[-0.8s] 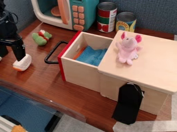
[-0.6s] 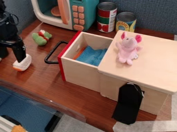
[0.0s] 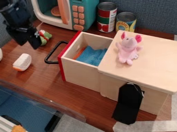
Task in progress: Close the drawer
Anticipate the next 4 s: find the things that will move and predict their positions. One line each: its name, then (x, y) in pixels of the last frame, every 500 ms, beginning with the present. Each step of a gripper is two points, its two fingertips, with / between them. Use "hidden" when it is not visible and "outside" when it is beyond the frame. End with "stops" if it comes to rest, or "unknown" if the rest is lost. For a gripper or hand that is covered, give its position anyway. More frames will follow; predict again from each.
wooden drawer with red front: (84, 61) (84, 61) (84, 61) (87, 62) (93, 64) (109, 69) (120, 73) (123, 74) (126, 75)
black robot gripper: (21, 45)/(36, 49) (31, 48)/(45, 50) (46, 51)/(61, 53) (52, 56)/(58, 57) (59, 59)/(63, 60) (73, 62)/(77, 63) (78, 61)/(85, 62) (72, 54)/(83, 57) (65, 48)/(81, 51)

